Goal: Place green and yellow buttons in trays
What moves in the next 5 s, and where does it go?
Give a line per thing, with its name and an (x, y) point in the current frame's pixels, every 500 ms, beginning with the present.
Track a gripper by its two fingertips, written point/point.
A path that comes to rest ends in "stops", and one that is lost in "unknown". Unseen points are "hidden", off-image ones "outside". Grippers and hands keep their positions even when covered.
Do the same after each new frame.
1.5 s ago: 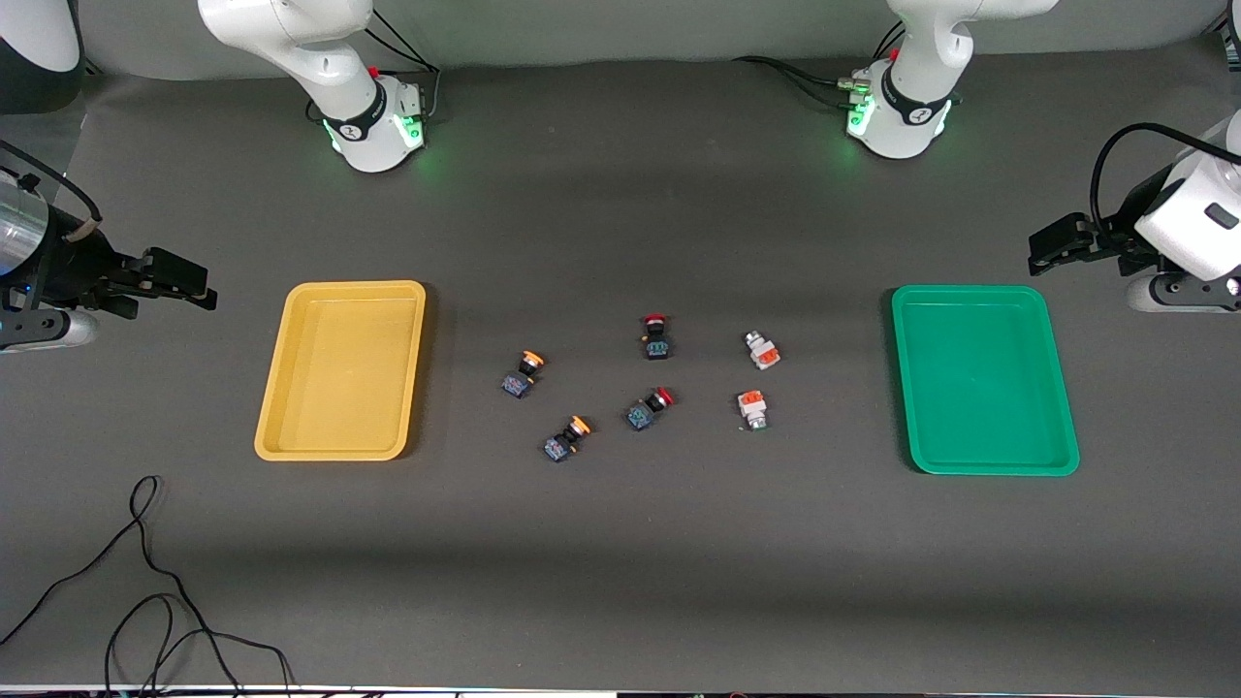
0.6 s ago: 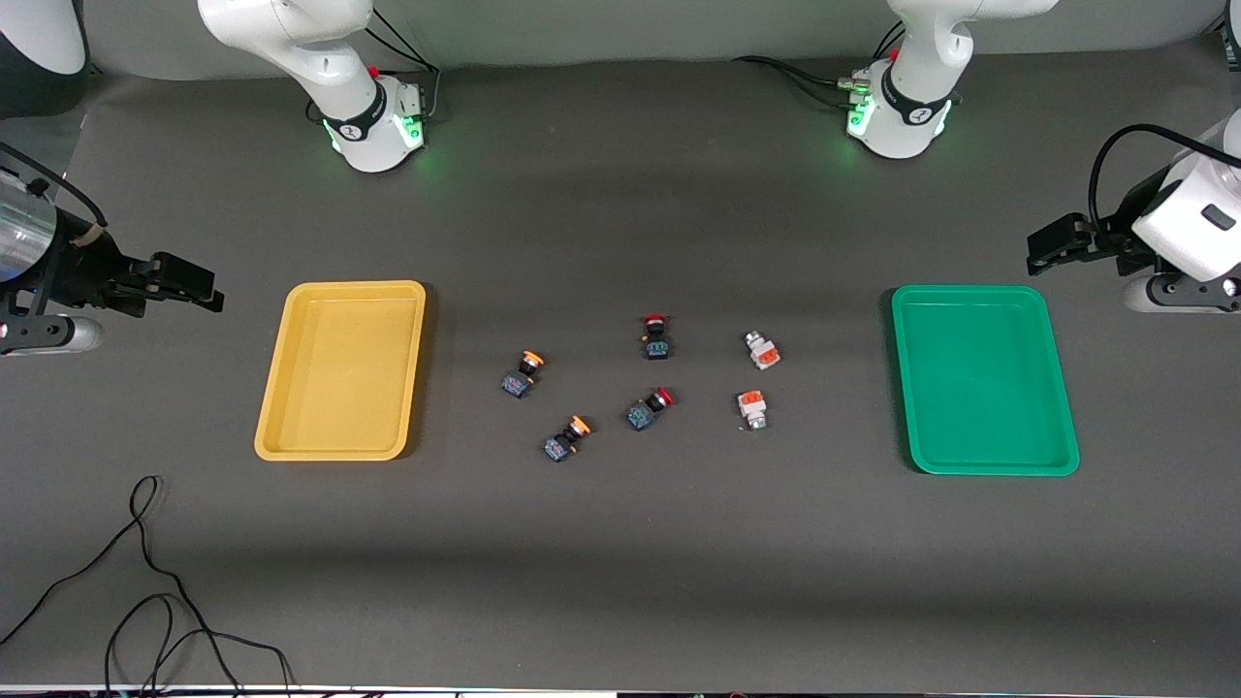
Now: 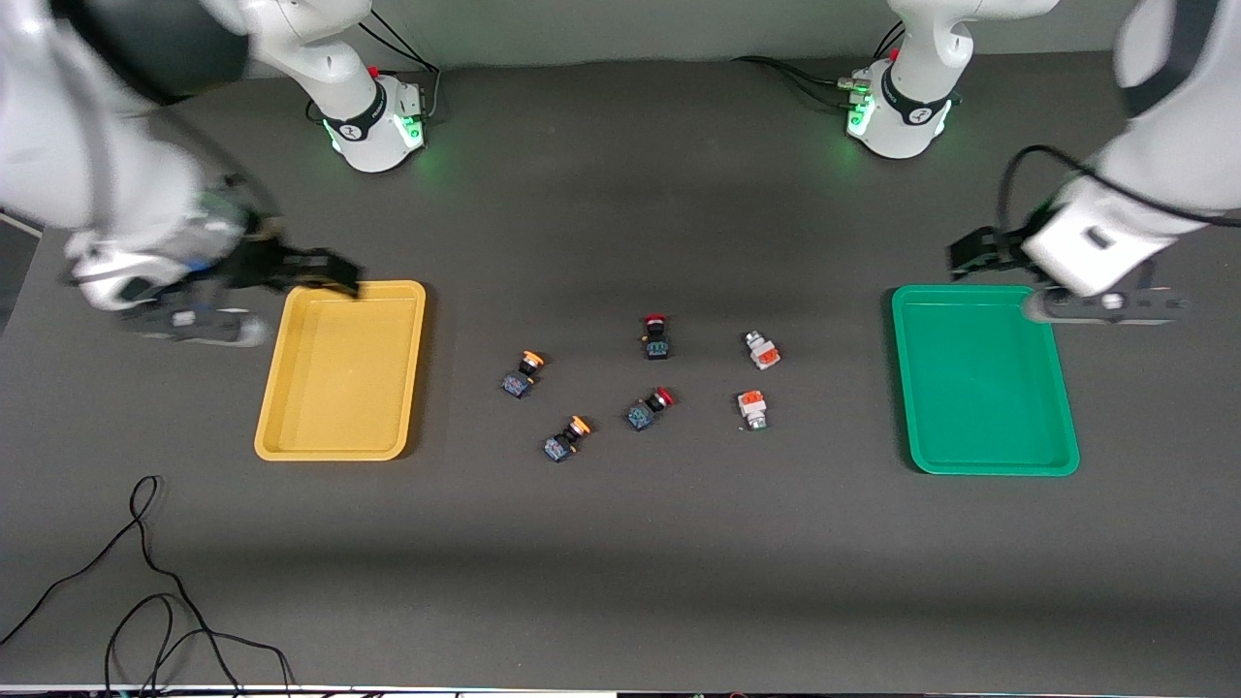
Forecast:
black push button with yellow cap: (524, 372) (524, 372) (524, 372) (524, 372) (524, 372) (517, 377) (447, 358) (387, 358) (332, 361) (310, 364) (322, 372)
white and orange push button: (762, 349) hidden hidden hidden hidden (758, 351) (860, 349) (906, 363) (939, 379) (952, 386) hidden
robot's left gripper: (959, 275)/(1036, 275) (796, 296)/(862, 289) (751, 322)/(810, 312) (740, 354)/(792, 345) (740, 356)/(787, 346) (751, 355)/(774, 350) (842, 349)/(867, 344) (951, 371)/(976, 370) (939, 385)/(970, 386) (964, 372)/(1025, 372) (840, 394)/(901, 385)
robot's right gripper: (285, 288)/(353, 294) (444, 271)/(506, 293) (471, 317)/(519, 341) (482, 347)/(525, 372) (491, 363)/(530, 386) (503, 376)/(522, 386) (440, 366)/(461, 381) (280, 303)/(305, 314) (309, 356)/(331, 360) (299, 367)/(322, 371) (284, 373)/(336, 382)

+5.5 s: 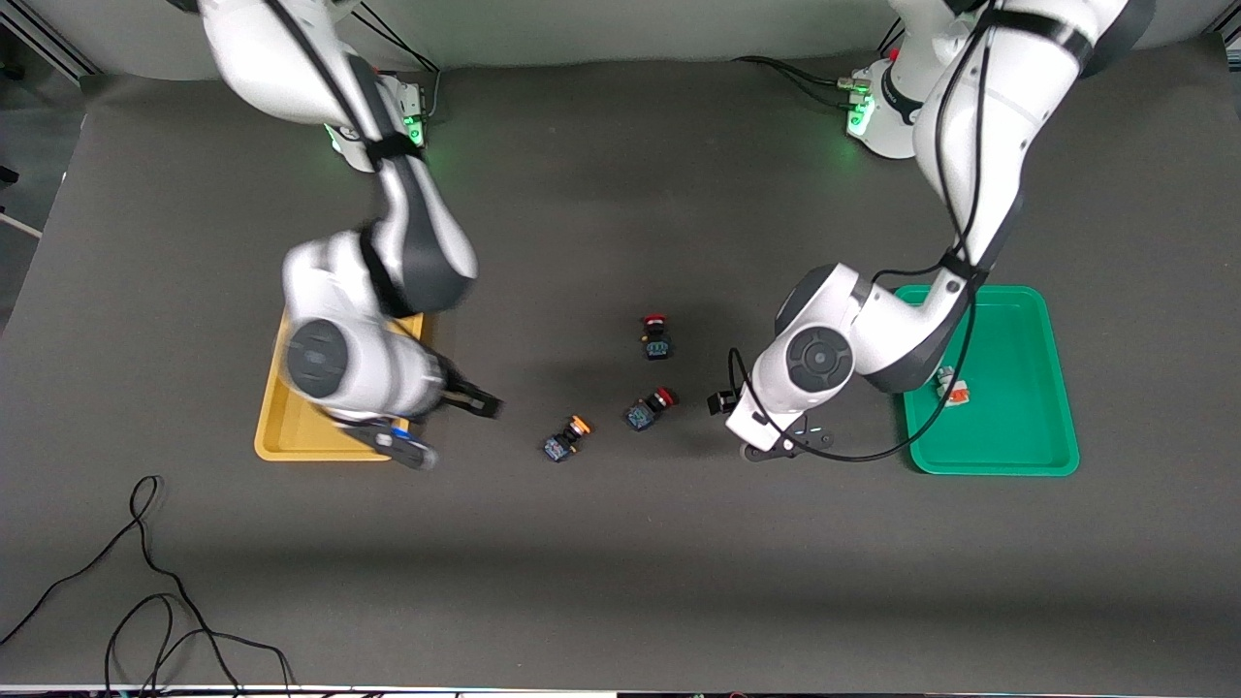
black push button with yellow cap: (566, 438) (566, 438) (567, 438) (556, 433) (482, 398) (349, 331) (360, 351) (373, 358) stops
white and orange push button: hidden hidden hidden (856, 388) (994, 390) (1010, 400) stops
robot's left gripper: (725, 408)/(777, 398) (734, 413)/(778, 402) (745, 406)/(766, 400) (843, 385)/(868, 379) (1019, 387)/(1045, 385) (1002, 399)/(1025, 399) (1034, 382)/(1093, 386) (1099, 346)/(1173, 352) (1118, 286)/(1200, 293) (1085, 247)/(1174, 259) (1057, 243)/(1145, 254)
robot's right gripper: (441, 379)/(492, 404) (535, 431)/(571, 467) (541, 428)/(575, 462) (553, 441)/(568, 456) (449, 388)/(469, 406) (311, 317)/(337, 327) (350, 364)/(372, 370) (348, 363)/(388, 371) (242, 338)/(301, 347) (162, 306)/(228, 315) (139, 298)/(205, 308)

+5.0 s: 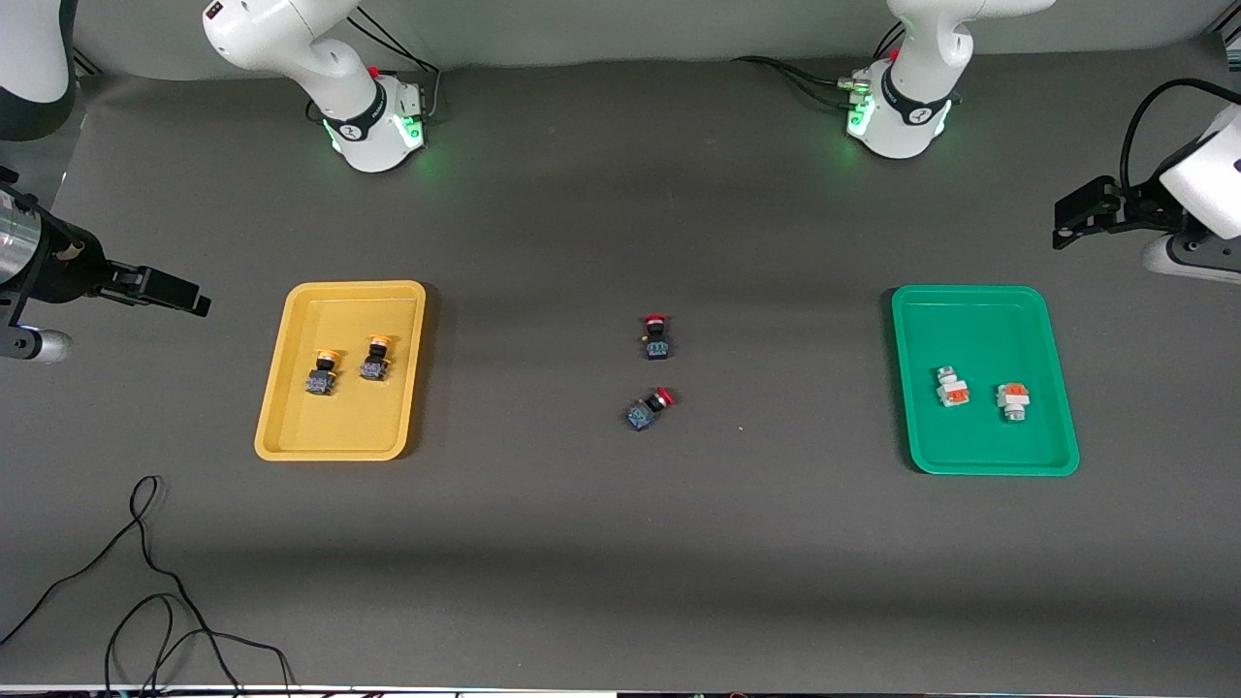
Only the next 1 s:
robot's right gripper: (139, 298)/(205, 308) (141, 288)/(206, 296) (168, 259)/(235, 257)

